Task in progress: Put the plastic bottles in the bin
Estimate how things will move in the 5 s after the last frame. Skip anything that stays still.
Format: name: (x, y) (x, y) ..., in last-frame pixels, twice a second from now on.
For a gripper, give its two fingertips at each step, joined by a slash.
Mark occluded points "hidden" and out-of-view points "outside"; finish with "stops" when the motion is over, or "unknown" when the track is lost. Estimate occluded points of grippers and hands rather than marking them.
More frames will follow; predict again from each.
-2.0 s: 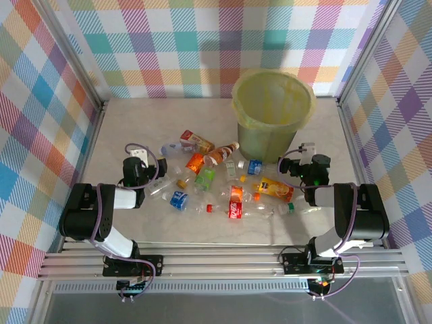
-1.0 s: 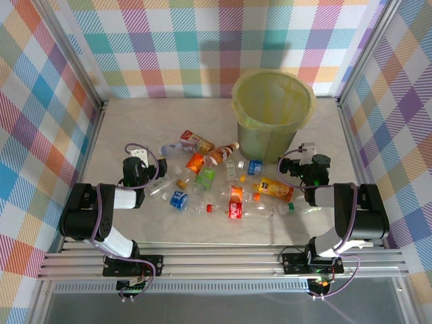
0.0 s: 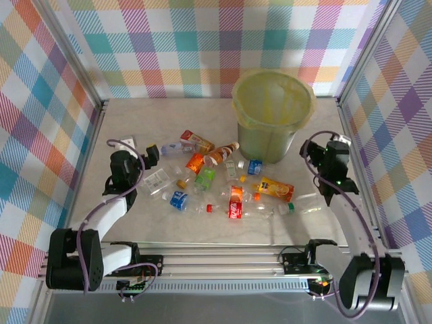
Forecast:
robot's right gripper: (310, 144)/(333, 156) (310, 189)/(328, 210) (302, 194)/(317, 215) (302, 191)/(314, 211) (309, 194)/(316, 205) (319, 154)/(329, 164) (290, 83)/(306, 85) (257, 68)/(271, 66) (255, 95)/(268, 92) (258, 112)/(268, 110) (258, 122)/(268, 119)

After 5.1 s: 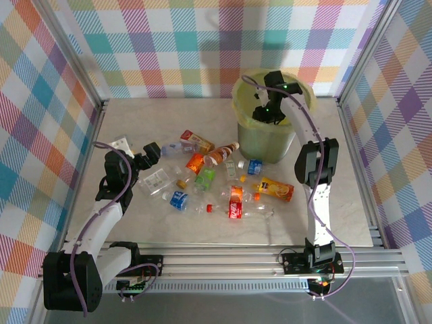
cola bottle with red label and cap: (241, 210) (241, 210) (241, 210) (241, 210) (241, 210) (241, 210) (240, 211) (239, 213) (239, 214) (234, 202) (235, 154)
robot's right gripper: (258, 123)/(268, 120) (254, 125)/(272, 120) (259, 105)/(283, 100) (250, 141)/(276, 128) (238, 207)/(256, 188) (236, 220)/(250, 200) (236, 222)/(247, 203) (237, 223)/(247, 206) (237, 223)/(245, 209) (235, 214)/(241, 202) (225, 165)/(235, 153)

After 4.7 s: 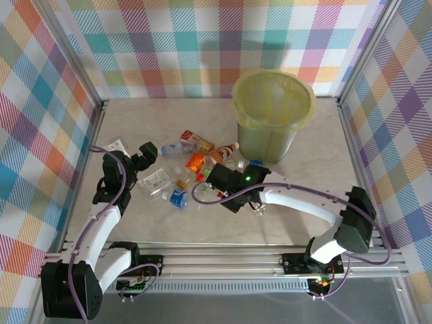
cola bottle with red label and cap: (231, 194) (238, 127) (263, 76) (272, 87) (272, 99) (269, 110) (264, 121) stops
robot's left gripper: (132, 155)/(151, 145) (136, 154)/(155, 145) (136, 156)/(155, 147) (136, 156)/(155, 147) (136, 156)/(155, 147) (134, 156)/(154, 146) (133, 155)/(152, 145) (131, 156)/(150, 145) (128, 160)/(147, 147) (118, 167)/(137, 151) (119, 166)/(136, 150)
robot's right gripper: (230, 202)/(238, 190) (233, 125)/(245, 115) (259, 67)/(273, 62) (267, 93)/(280, 91) (268, 106)/(280, 105) (264, 117)/(281, 114) (263, 110)/(286, 107) (261, 92)/(289, 87) (207, 161)/(229, 144) (181, 203)/(194, 183) (180, 207)/(190, 187)

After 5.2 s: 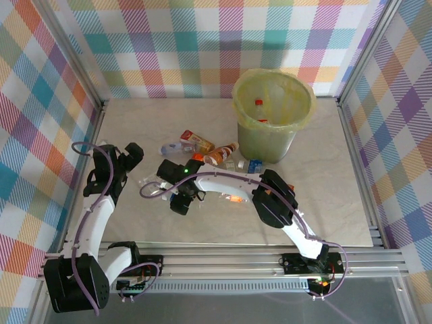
water bottle with blue label: (183, 199) (182, 200) (180, 202) (182, 195) (196, 155) (211, 115) (255, 85) (266, 88) (260, 103) hidden hidden
robot's left gripper: (117, 166)/(135, 149) (114, 166)/(132, 150) (114, 165)/(131, 149) (114, 165)/(131, 149) (114, 167)/(132, 151) (117, 166)/(134, 150) (118, 166)/(135, 150) (120, 166)/(137, 150) (122, 175)/(140, 159) (130, 181)/(147, 166) (142, 162)/(164, 158)
robot's right gripper: (181, 208)/(190, 189) (180, 209)/(188, 192) (183, 216)/(189, 200) (182, 214)/(187, 202) (176, 187)/(183, 174) (202, 122)/(214, 113) (254, 82)/(269, 78) (255, 102)/(267, 100) (253, 115)/(264, 114) (250, 116)/(267, 114) (249, 110)/(272, 108)

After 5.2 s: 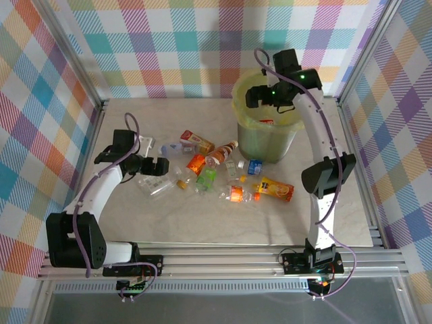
wide clear bottle with white label: (159, 180) (159, 180) (159, 180) (159, 177) (157, 174) (157, 172) (156, 172) (155, 172) (152, 166) (159, 154) (173, 138)
robot's left gripper: (144, 164)/(166, 166) (147, 174)/(166, 184) (147, 174)/(165, 187) (144, 171)/(162, 185) (141, 169)/(158, 184) (143, 167)/(159, 182) (143, 169)/(159, 183) (143, 170)/(158, 181) (139, 167)/(155, 177) (140, 145)/(159, 153) (168, 125)/(184, 135)
robot's right gripper: (251, 102)/(275, 101) (255, 97)/(280, 97) (258, 95)/(284, 95) (258, 96)/(283, 96) (257, 97)/(283, 97) (258, 100)/(283, 100) (259, 99)/(284, 99) (259, 101)/(284, 101) (259, 98)/(284, 98) (241, 104)/(263, 103) (198, 117)/(216, 114)

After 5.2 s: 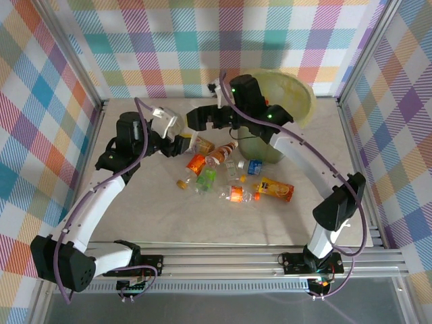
wide clear bottle with white label: (179, 132) (181, 130) (182, 128) (213, 94) (256, 81) (276, 89) (277, 106) hidden hidden hidden hidden
robot's left gripper: (175, 124)/(190, 136) (178, 124)/(193, 136) (173, 120)/(194, 136) (165, 118)/(188, 135) (160, 117)/(184, 129) (142, 120)/(169, 119) (138, 125)/(164, 120) (137, 127)/(163, 120) (139, 138)/(163, 129) (147, 154)/(164, 138) (159, 160)/(168, 140)
robot's right gripper: (188, 119)/(206, 115) (182, 117)/(196, 114) (184, 114)/(194, 112) (202, 79)/(216, 74) (256, 67)/(271, 65) (273, 94)/(287, 92) (275, 112)/(288, 110) (268, 110)/(291, 108) (263, 97)/(290, 94) (257, 121)/(286, 116) (256, 122)/(284, 119)

